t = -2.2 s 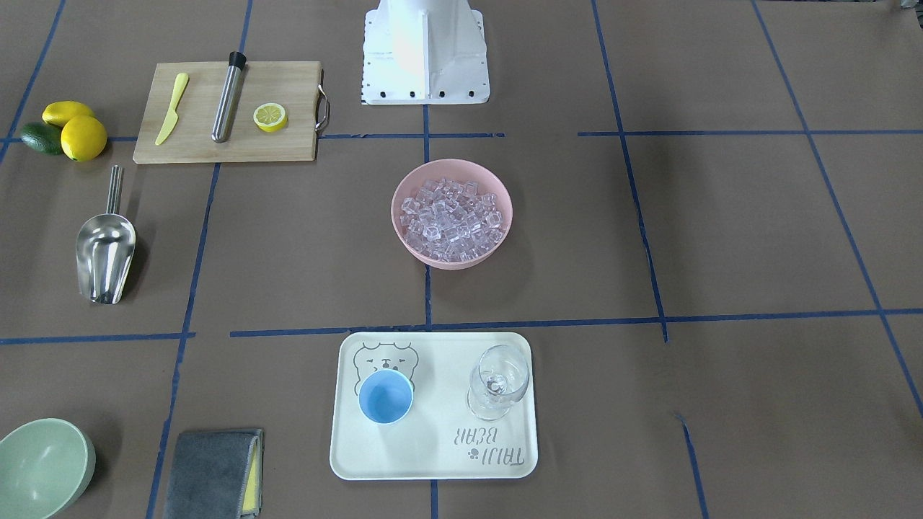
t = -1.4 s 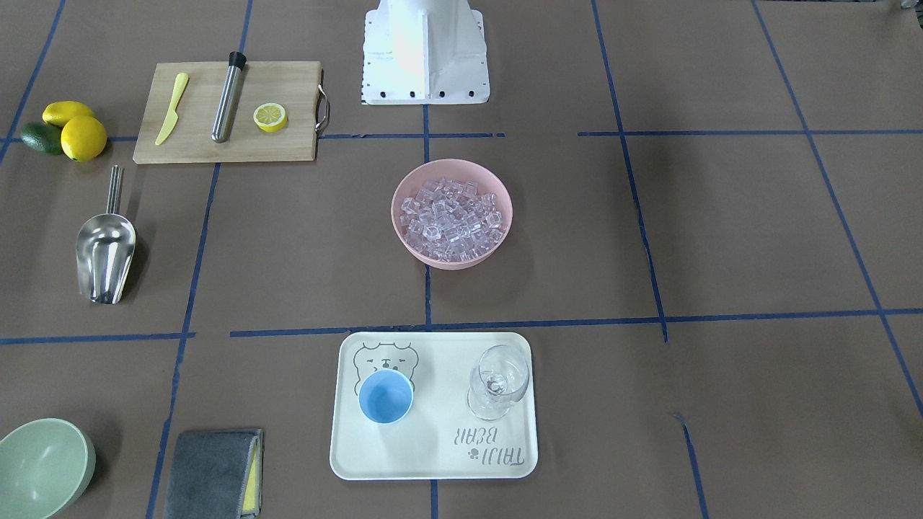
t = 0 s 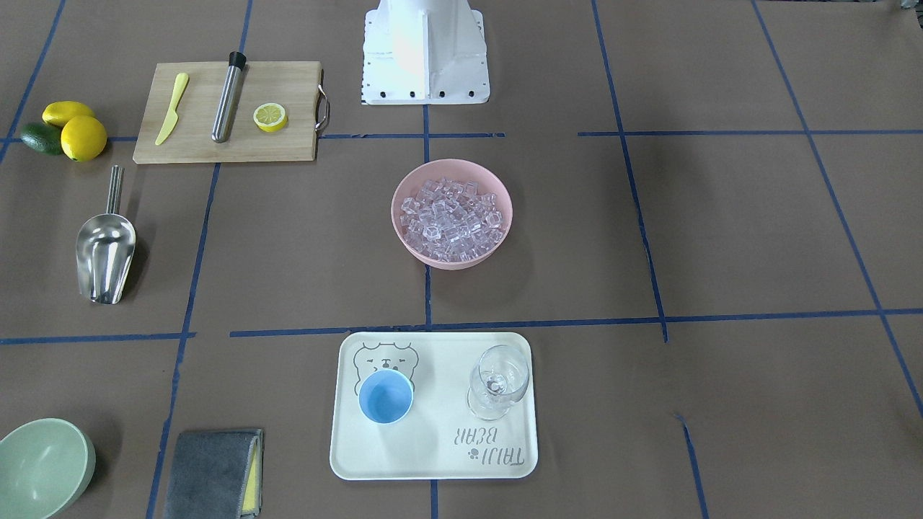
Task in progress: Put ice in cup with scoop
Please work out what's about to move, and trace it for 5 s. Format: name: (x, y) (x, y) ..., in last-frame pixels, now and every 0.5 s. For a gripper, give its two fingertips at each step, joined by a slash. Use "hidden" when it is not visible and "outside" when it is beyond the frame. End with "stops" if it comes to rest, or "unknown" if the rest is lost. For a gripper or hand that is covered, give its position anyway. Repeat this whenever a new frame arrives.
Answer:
robot's left gripper: outside outside (914, 244)/(854, 205) (782, 252)/(739, 205) (635, 243)/(609, 195) (554, 234)/(541, 191) (532, 236)/(525, 196) (513, 234)/(507, 195) (510, 240)/(502, 201) stops
robot's right gripper: outside outside outside outside outside outside outside outside outside outside (50, 161)/outside

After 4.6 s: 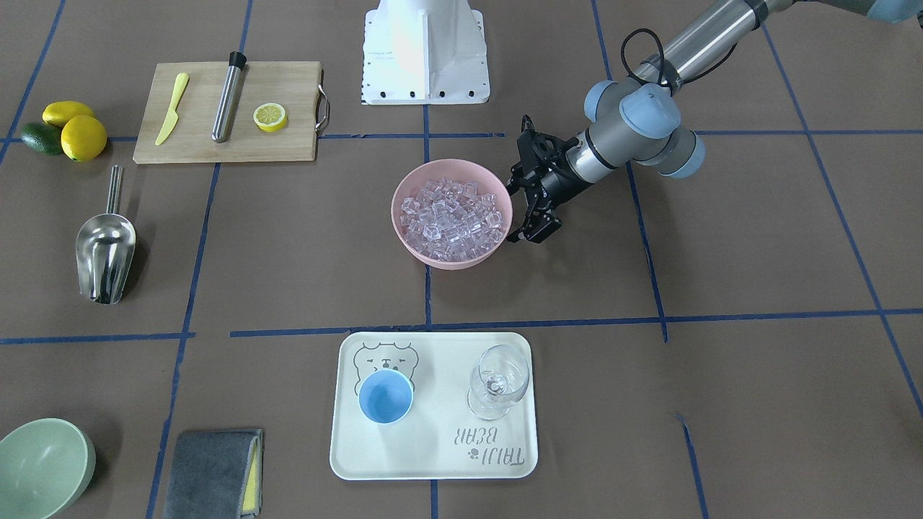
robot's right gripper: outside (61, 158)/outside (102, 150)/(48, 158) (126, 166)/(74, 175) (135, 169)/(88, 174) (142, 171)/(101, 176) (141, 172)/(112, 176) (134, 177)/(106, 180) (133, 181)/(105, 184) stops

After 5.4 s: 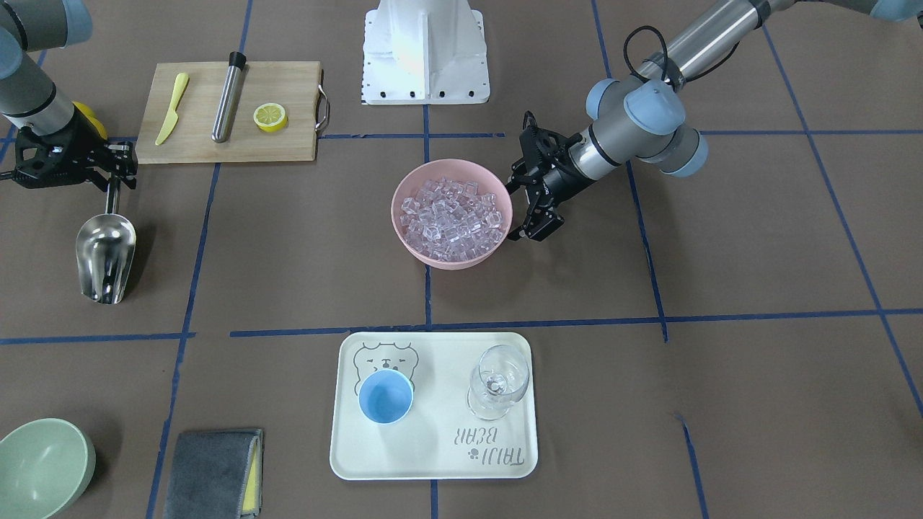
metal scoop: (107, 245) (107, 245) (108, 244) (128, 232) (149, 220) (171, 207) (283, 188) (341, 156) (364, 148) (380, 149) (393, 152)
robot's right gripper: (135, 186)/(109, 188) (135, 185)/(113, 188) (124, 187)/(112, 188) (122, 181)/(110, 183) (119, 175)/(107, 180) (150, 158)/(139, 166) (240, 134)/(229, 143) (293, 101)/(283, 109) (298, 89)/(288, 98) (313, 86)/(304, 94) (341, 90)/(333, 98)

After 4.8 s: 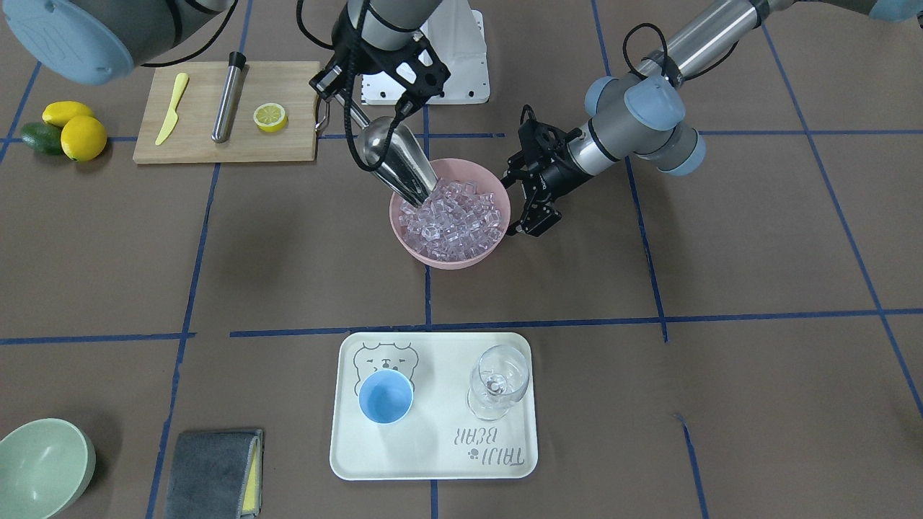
metal scoop: (394, 153) (391, 150) (393, 151) (402, 159) (411, 166) (413, 175) (415, 183) (416, 187) (416, 183) (406, 186) (381, 198)
small clump of clear ice cubes: (443, 209) (443, 209) (443, 209) (443, 209) (443, 209) (444, 211) (446, 212) (448, 212) (449, 206) (437, 210) (407, 227)
robot's right gripper: (334, 88)/(325, 96) (341, 85)/(333, 93) (339, 84)/(331, 92) (342, 87)/(334, 94) (355, 106)/(348, 114) (363, 136)/(356, 145) (360, 153)/(353, 161) (348, 147)/(341, 156) (350, 155)/(343, 163) (352, 144)/(345, 153) (339, 138)/(331, 147)

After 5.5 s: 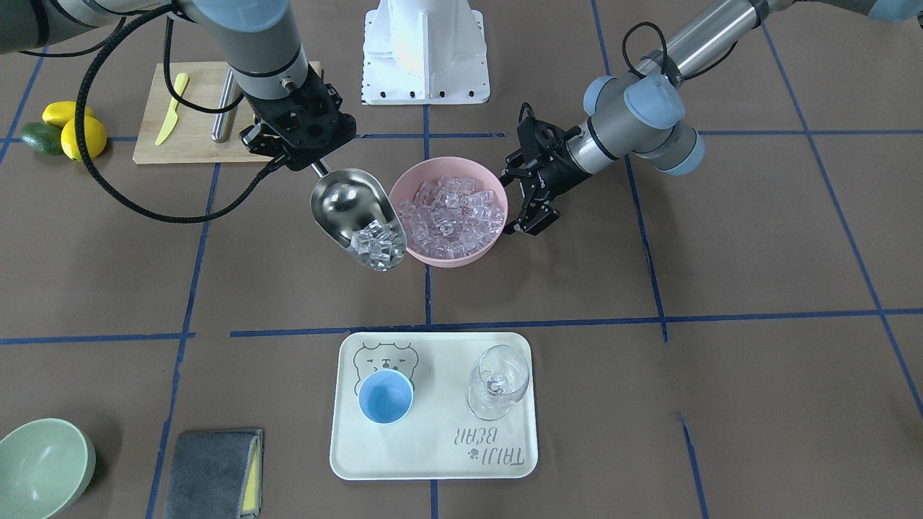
metal scoop: (353, 212) (353, 239) (353, 265) (355, 292) (359, 320) (362, 347) (360, 337) (358, 327) (356, 321) (354, 325) (352, 329)
small clump of clear ice cubes: (375, 245) (373, 273) (370, 302) (370, 330) (371, 357) (372, 383) (370, 373) (368, 364) (367, 358) (368, 368) (369, 377)
robot's right gripper: (313, 149)/(301, 156) (312, 172)/(299, 178) (319, 184)/(306, 190) (336, 214)/(322, 219) (333, 235)/(318, 239) (342, 247)/(328, 251) (340, 226)/(326, 230) (335, 219)/(320, 223) (328, 216)/(313, 220) (324, 213)/(309, 218) (321, 223)/(306, 227)

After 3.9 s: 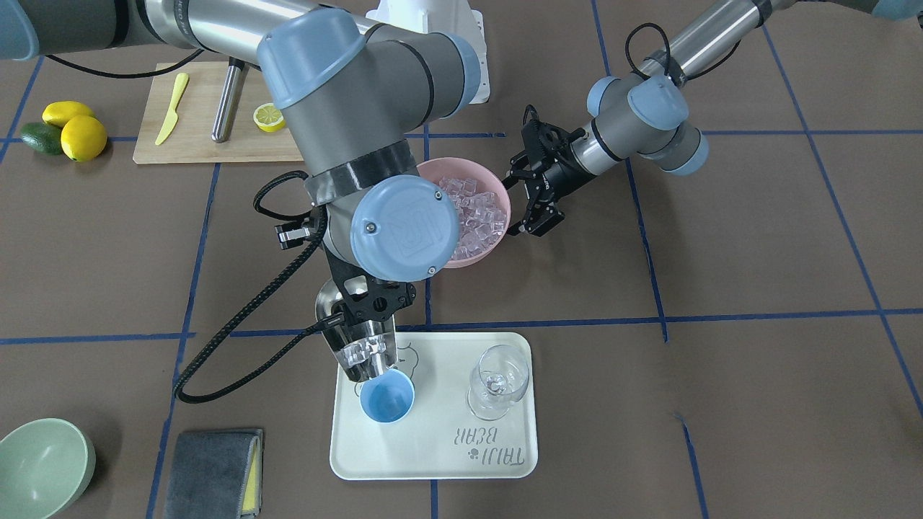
metal scoop: (356, 320) (354, 324) (353, 328) (352, 326) (353, 319) (352, 311) (299, 280) (246, 248) (215, 234) (204, 235) (196, 235)
small clump of clear ice cubes: (366, 356) (367, 365) (369, 375) (373, 384) (381, 392) (389, 401) stops
robot's left gripper: (509, 234)/(499, 193) (509, 234)/(499, 193) (509, 234)/(499, 193) (509, 234)/(499, 194) (509, 234)/(499, 193) (509, 234)/(499, 193) (521, 243)/(508, 201) (586, 271)/(562, 230) (667, 297)/(627, 256) (807, 325)/(748, 287) outside/(902, 268)
robot's right gripper: (330, 217)/(315, 221) (325, 213)/(310, 217) (322, 219)/(307, 224) (325, 223)/(310, 228) (326, 223)/(311, 228) (320, 215)/(305, 220) (273, 187)/(257, 192) (227, 157)/(211, 160) (207, 148)/(191, 151) (196, 154)/(180, 157) (190, 157)/(174, 160)

